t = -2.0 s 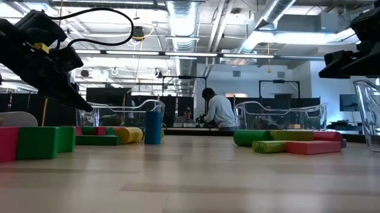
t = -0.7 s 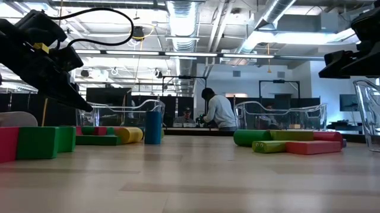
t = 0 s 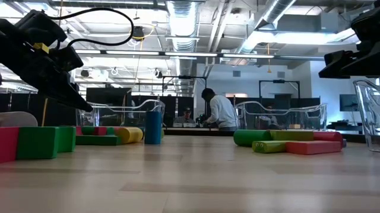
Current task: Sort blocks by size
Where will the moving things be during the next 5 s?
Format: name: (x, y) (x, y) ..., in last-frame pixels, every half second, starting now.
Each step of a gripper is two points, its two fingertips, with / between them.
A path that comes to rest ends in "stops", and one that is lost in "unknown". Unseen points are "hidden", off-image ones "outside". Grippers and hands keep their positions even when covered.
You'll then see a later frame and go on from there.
robot's left gripper: (88, 111)/(84, 109) (88, 111)/(84, 109) (88, 111)/(84, 109) (88, 111)/(84, 109) (88, 111)/(84, 109) (88, 111)/(84, 109) (92, 108)/(89, 106) (112, 74)/(111, 67) outside (138, 35)/(130, 28) (158, 76)/(147, 75)

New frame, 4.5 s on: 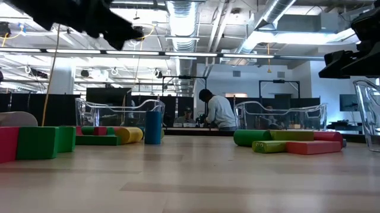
blue cylinder block: (153, 127) (153, 127) (153, 127) (153, 127) (153, 127) (171, 95) (201, 52) (181, 63) (153, 83) (129, 105) (121, 120)
robot's left gripper: (140, 39)/(132, 33) (158, 80)/(146, 81) (162, 112)/(152, 119) (163, 124)/(156, 130) (159, 128)/(154, 131) (174, 97)/(171, 99) (206, 47)/(208, 46) (195, 60)/(196, 60) (160, 73)/(161, 73) (128, 106)/(130, 107) (129, 93)/(132, 94)

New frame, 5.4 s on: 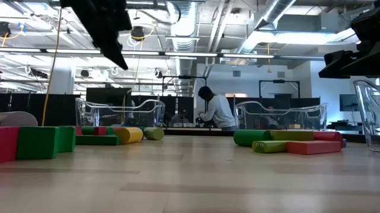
red arch block: (91, 133) (91, 133) (91, 133) (91, 133) (94, 133) (102, 127) (123, 94) (155, 40) (175, 12) (175, 9) (176, 9)
yellow cylinder block: (129, 135) (129, 135) (129, 135) (130, 135) (134, 135) (140, 135) (152, 135) (170, 135) (186, 135) (197, 135) (212, 135)
robot's left gripper: (123, 67)/(120, 63) (109, 82)/(102, 79) (86, 115)/(75, 112) (78, 131)/(64, 133) (85, 139)/(74, 142) (88, 138)/(79, 141) (119, 98)/(112, 98) (160, 45)/(156, 43) (173, 24)/(172, 21) stops
robot's right gripper: (341, 74)/(318, 76) (341, 74)/(317, 74) (335, 77)/(314, 66) (329, 61)/(310, 52) (324, 41)/(308, 36) (319, 12)/(304, 21) outside/(294, 2) outside (183, 9)/(187, 17) (174, 11)/(178, 18) outside/(178, 6)

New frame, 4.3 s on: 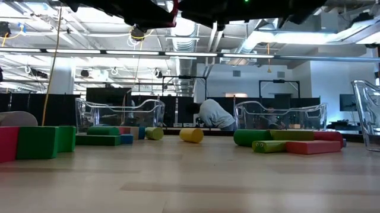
red arch block: (174, 9) (175, 9) (177, 8) (183, 16) (183, 17) (187, 21) (209, 46) (230, 71) (255, 101) (265, 117) (262, 127)
yellow cylinder block: (191, 135) (206, 135) (220, 135) (232, 135) (243, 134) hidden hidden hidden hidden hidden hidden
robot's left gripper: (173, 23)/(172, 20) (174, 21)/(173, 18) (174, 21)/(172, 17) (183, 24)/(182, 21) (181, 27)/(179, 24) (180, 30)/(178, 27) (167, 39)/(165, 36) (118, 62)/(113, 60) (91, 89)/(81, 84) (82, 91)/(67, 84) (77, 134)/(58, 135)
robot's right gripper: (174, 8)/(180, 16) (174, 3)/(178, 12) outside/(176, 2) outside/(174, 7) outside/(174, 7) (172, 4)/(174, 10) (180, 29)/(183, 32) (225, 72)/(229, 72) (248, 102)/(254, 101) (254, 118)/(260, 118) (254, 120)/(262, 120)

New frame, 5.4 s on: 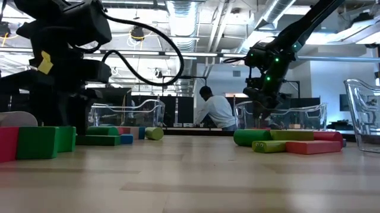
flat green rectangular block: (97, 140) (97, 140) (102, 134) (118, 101) (137, 51) (150, 21) (154, 19) (157, 16) (154, 10) (152, 6) (152, 8)
robot's left gripper: (84, 136)/(67, 139) (90, 141)/(76, 143) (97, 139)/(91, 141) (120, 96)/(115, 95) (140, 42)/(134, 36) (149, 31)/(143, 23) (152, 29)/(144, 20) (154, 24)/(147, 15) (153, 15)/(145, 6) (153, 12)/(145, 2) (153, 15)/(145, 5)
robot's right gripper: (252, 120)/(261, 119) (247, 99)/(255, 100) (242, 64)/(249, 69) (241, 31)/(241, 39) outside outside (168, 0)/outside (166, 0)/outside (166, 5)/outside outside outside

